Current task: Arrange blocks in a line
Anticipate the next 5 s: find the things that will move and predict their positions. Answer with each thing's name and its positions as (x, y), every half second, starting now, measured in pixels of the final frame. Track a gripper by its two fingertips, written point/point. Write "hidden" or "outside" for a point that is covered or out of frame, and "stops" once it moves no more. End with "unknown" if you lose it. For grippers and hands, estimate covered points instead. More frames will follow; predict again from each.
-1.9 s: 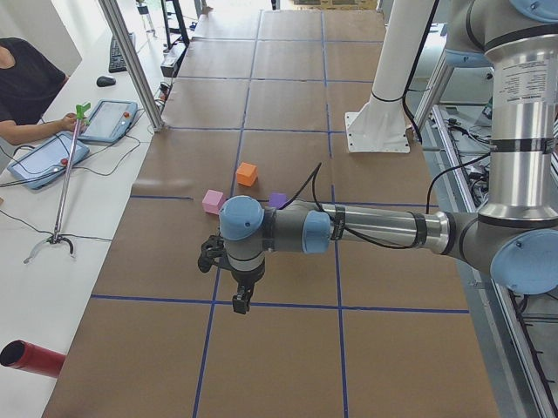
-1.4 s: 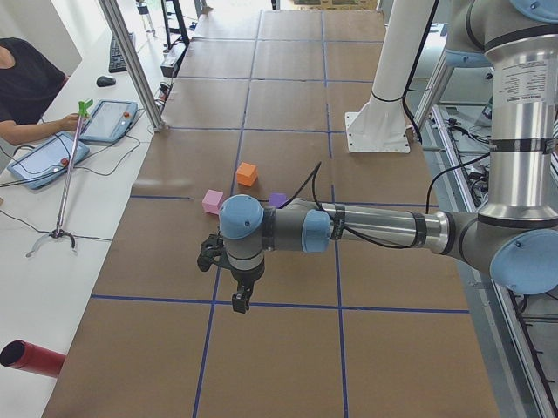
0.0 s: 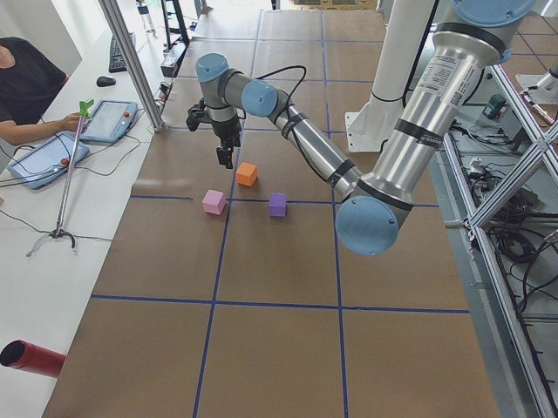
orange cube: (247, 174) (247, 174) (247, 174) (247, 174) (247, 174) (247, 174) (247, 174) (247, 174) (244, 166) (242, 157) (240, 170)
black robot gripper: (224, 165)/(230, 168) (231, 163)/(239, 167) (233, 170)/(242, 173) (234, 174)/(244, 174) (236, 177)/(247, 175) (238, 179)/(249, 175) (239, 179)/(250, 175) (240, 179)/(250, 174) (238, 170)/(248, 165) (235, 159)/(245, 155) (233, 174)/(243, 169)

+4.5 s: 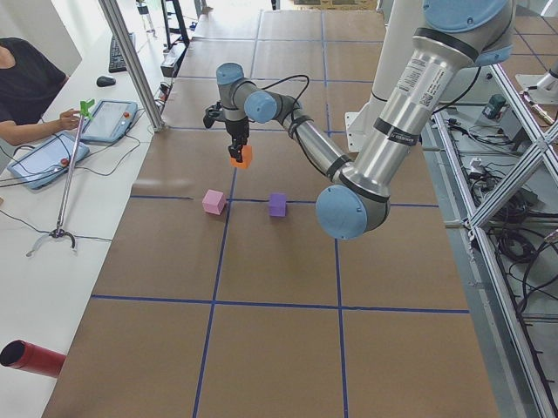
orange cube: (242, 157) (240, 170) (238, 184) (239, 195) (243, 199) (244, 201) (244, 204) stops
black robot gripper: (235, 159)/(245, 155) (233, 174)/(243, 169) (232, 188)/(242, 182) (232, 200)/(242, 194) (236, 204)/(247, 198) (237, 207)/(247, 200) (237, 209)/(247, 202) (238, 210)/(249, 203) (238, 210)/(248, 203) (228, 209)/(238, 202) (218, 208)/(227, 202)

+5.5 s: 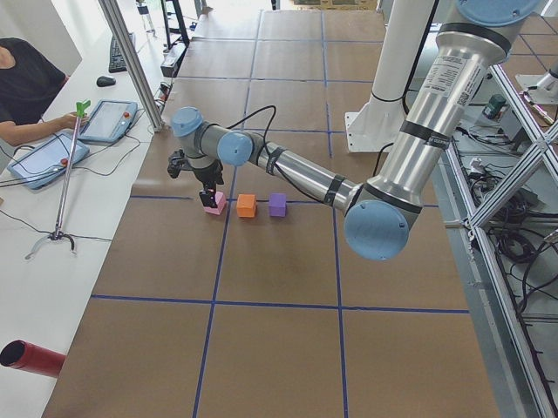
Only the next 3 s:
black robot gripper: (208, 207)/(217, 201) (197, 255)/(207, 250) (227, 301)/(236, 293) (261, 347)/(269, 335) (256, 341)/(263, 329) (251, 335)/(258, 323) (248, 330)/(254, 319)

